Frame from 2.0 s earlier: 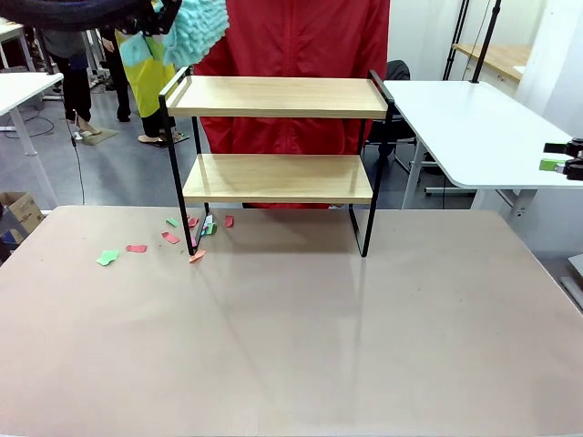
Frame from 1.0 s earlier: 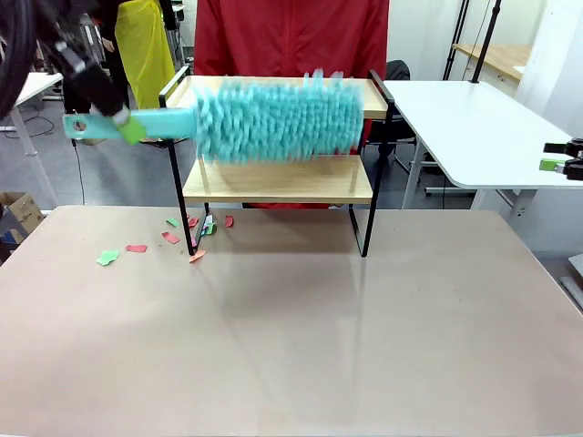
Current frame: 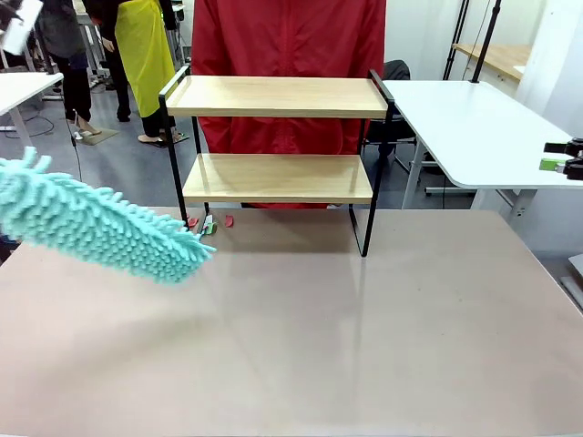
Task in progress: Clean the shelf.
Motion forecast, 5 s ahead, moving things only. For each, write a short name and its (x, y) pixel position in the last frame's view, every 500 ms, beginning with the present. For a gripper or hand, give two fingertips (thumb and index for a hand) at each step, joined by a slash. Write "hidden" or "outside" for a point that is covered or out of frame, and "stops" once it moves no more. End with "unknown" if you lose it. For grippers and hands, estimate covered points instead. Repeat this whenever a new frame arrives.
turquoise microfiber duster: (56, 209) (44, 218) (45, 218) (40, 202) (36, 185) (85, 181) (155, 197) (185, 209) (228, 220) (263, 214) (275, 213)
robot's left gripper: outside outside outside outside outside outside (25, 209)/(28, 204) (62, 231)/(64, 225) (94, 236)/(96, 231) (155, 236)/(156, 230) (160, 237)/(162, 232)
robot's right gripper: (545, 149)/(542, 163) (545, 149)/(542, 163) (545, 149)/(542, 163) (545, 149)/(542, 163) (544, 133)/(546, 146) (526, 71)/(544, 74) (489, 91)/(518, 86) (471, 109)/(499, 102) (469, 108)/(496, 104) (432, 111)/(454, 116) (408, 123)/(427, 138)

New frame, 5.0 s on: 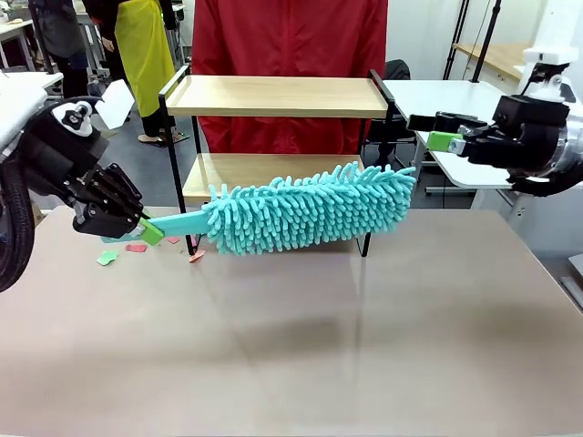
turquoise microfiber duster: (275, 213) (272, 213) (272, 213) (272, 213) (272, 213) (272, 215) (272, 215) (273, 214) (273, 214) (273, 214) (281, 171)
robot's left gripper: (160, 237)/(162, 232) (158, 236)/(160, 231) (158, 237)/(160, 231) (158, 237)/(160, 231) (158, 237)/(160, 231) (158, 237)/(160, 231) (158, 237)/(159, 232) (148, 245)/(156, 215) (115, 196)/(126, 168) outside/(8, 149) outside
robot's right gripper: (408, 123)/(427, 138) (389, 146)/(409, 166) (371, 170)/(387, 191) (362, 183)/(377, 203) (353, 193)/(362, 205) (351, 201)/(358, 213) (352, 208)/(354, 212) stops

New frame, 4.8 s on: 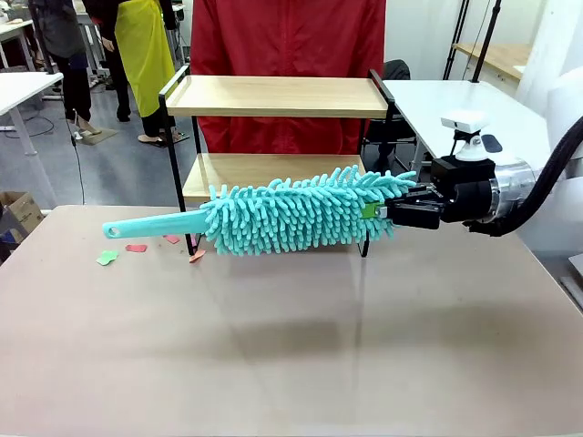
turquoise microfiber duster: (273, 214) (292, 107) (379, 26) (497, 8) (537, 36) (534, 75) (531, 113) (532, 121) stops
human hand: outside outside outside outside outside outside outside outside (445, 181)/(430, 199) (480, 120)/(462, 142) (496, 95)/(475, 118)
robot's right gripper: (352, 208)/(355, 211) (361, 170)/(363, 173) (481, 5)/(481, 6) outside outside outside (578, 136)/(572, 135) (581, 135)/(576, 135) stops

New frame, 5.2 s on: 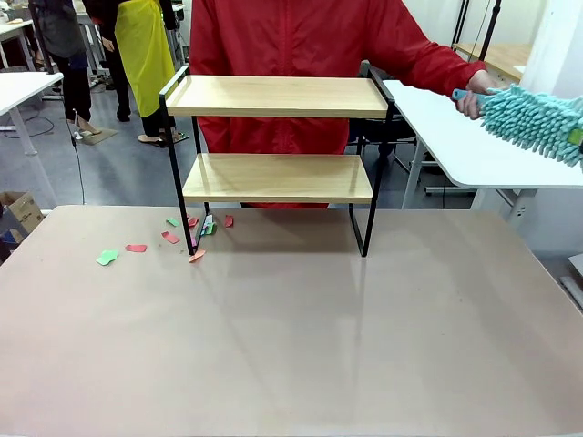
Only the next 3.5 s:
turquoise microfiber duster: (532, 121) (530, 117) (530, 117) (532, 116) (507, 143) hidden hidden hidden
human hand: (497, 94)/(475, 117) (495, 91)/(472, 116) (495, 90)/(472, 116) (497, 89)/(474, 116) (472, 112)/(456, 133) outside outside outside
robot's right gripper: outside/(567, 135) outside outside outside stops

